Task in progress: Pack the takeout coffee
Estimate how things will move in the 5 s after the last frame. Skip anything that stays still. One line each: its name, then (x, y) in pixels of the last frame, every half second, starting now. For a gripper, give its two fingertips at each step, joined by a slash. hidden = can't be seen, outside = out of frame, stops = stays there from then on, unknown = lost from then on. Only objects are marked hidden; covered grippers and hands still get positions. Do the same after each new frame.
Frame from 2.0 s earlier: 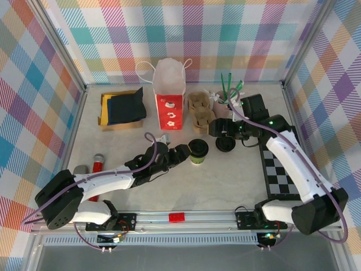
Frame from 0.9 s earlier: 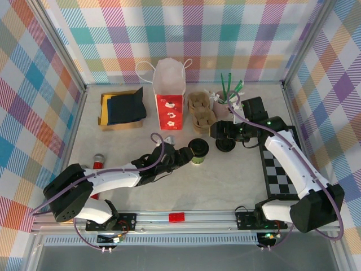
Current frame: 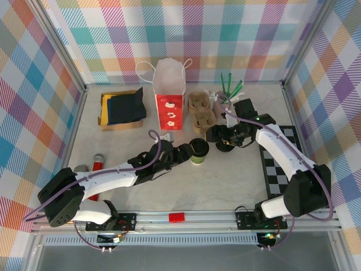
robot's right gripper: (207, 139)/(224, 141) (205, 141)/(220, 143) (202, 143)/(217, 145) (202, 143)/(216, 145) (201, 142)/(215, 145) (201, 143)/(214, 146) (202, 144)/(214, 147) (202, 144)/(214, 148) (202, 145)/(214, 149) (202, 144)/(214, 147) (203, 143)/(217, 145)

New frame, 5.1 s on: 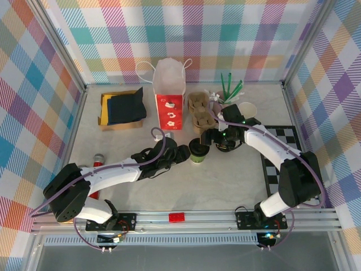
robot's right gripper: (203, 143)/(218, 145) (204, 144)/(218, 146) (202, 143)/(218, 145) (205, 150)/(221, 152) (204, 151)/(219, 153) (203, 153)/(217, 155) (202, 154)/(215, 157) (200, 156)/(212, 159) (200, 156)/(212, 159) (203, 154)/(218, 157) (204, 155)/(219, 157)

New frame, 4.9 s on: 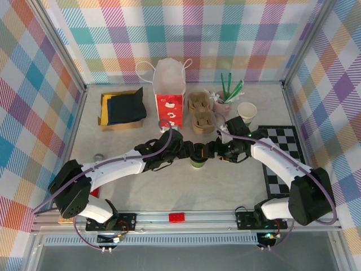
green coffee cup with black lid: (198, 155) (198, 155) (198, 155) (197, 155) (197, 155) (199, 154) (203, 153) (209, 150) (212, 148) (216, 148) (218, 147)
robot's left gripper: (179, 149)/(190, 147) (179, 147)/(190, 146) (180, 147)/(191, 145) (179, 148)/(190, 146) (178, 148)/(190, 145) (181, 153)/(192, 149) (189, 153)/(198, 149) (197, 151)/(207, 147) (205, 150)/(214, 146) (209, 149)/(218, 146) (202, 151)/(216, 148)
robot's right gripper: (204, 155)/(219, 158) (203, 148)/(218, 151) (204, 151)/(218, 154) (203, 151)/(216, 154) (203, 149)/(218, 152) (210, 146)/(226, 149) (214, 146)/(230, 149) (215, 146)/(232, 149) (216, 143)/(233, 146) (216, 142)/(233, 145) (217, 138)/(235, 140)

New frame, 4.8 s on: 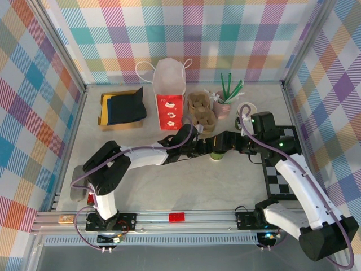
robot's left gripper: (206, 150)/(218, 147) (198, 146)/(212, 143) (159, 140)/(173, 135) (140, 147)/(153, 141) (137, 150)/(151, 143) stops
robot's right gripper: (216, 141)/(233, 144) (216, 128)/(234, 129) (203, 126)/(217, 118) (194, 128)/(204, 117) (195, 129)/(203, 120) (196, 128)/(201, 122) (197, 127)/(199, 124) (198, 124)/(199, 123) (197, 113)/(197, 113) (196, 117)/(197, 117) (190, 129)/(197, 120)

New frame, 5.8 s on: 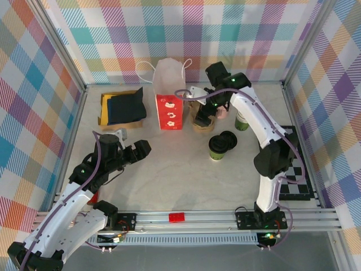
brown pulp cup carrier: (201, 110) (201, 110) (201, 110) (201, 110) (201, 110) (201, 110) (201, 110) (199, 107) (201, 113) (200, 122) (204, 128)
robot's left gripper: (134, 151)/(148, 145) (135, 152)/(149, 145) (136, 152)/(150, 145) (136, 150)/(150, 144) (137, 151)/(151, 144) (136, 151)/(150, 143) (136, 151)/(150, 144) (135, 150)/(149, 144) (132, 146)/(146, 139) (134, 121)/(149, 114) (138, 91)/(154, 85)
robot's right gripper: (196, 122)/(201, 103) (196, 118)/(199, 101) (198, 117)/(201, 101) (199, 118)/(201, 102) (198, 117)/(200, 101) (197, 118)/(199, 105) (197, 115)/(198, 108) (196, 113)/(196, 105) (200, 117)/(202, 110) (198, 124)/(201, 116) (202, 127)/(206, 119)

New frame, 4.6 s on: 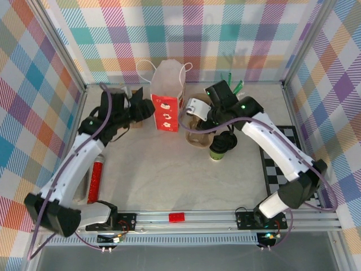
red paper bag: (168, 97) (168, 97) (168, 97) (161, 101) (162, 117) (165, 136) (162, 145) (159, 146) stops
brown pulp cup carrier: (200, 124) (205, 129) (205, 133) (205, 136) (209, 138) (215, 140) (210, 136) (196, 132) (179, 135) (162, 137) (158, 138)
robot's left gripper: (135, 113)/(150, 106) (139, 90)/(155, 85) (146, 89)/(151, 88) (143, 97)/(143, 97) (145, 123)/(145, 123) (148, 143)/(149, 143) (142, 146)/(151, 143) (130, 147)/(146, 142) (121, 147)/(136, 141) (114, 146)/(128, 139) (114, 141)/(127, 134)
robot's right gripper: (199, 125)/(202, 117) (203, 129)/(207, 120) (202, 133)/(206, 126) (201, 135)/(205, 129) (204, 139)/(207, 133) (214, 142)/(217, 135) (209, 138)/(212, 130) (187, 128)/(190, 120) (154, 127)/(156, 119) (153, 134)/(156, 127) (158, 135)/(160, 128)

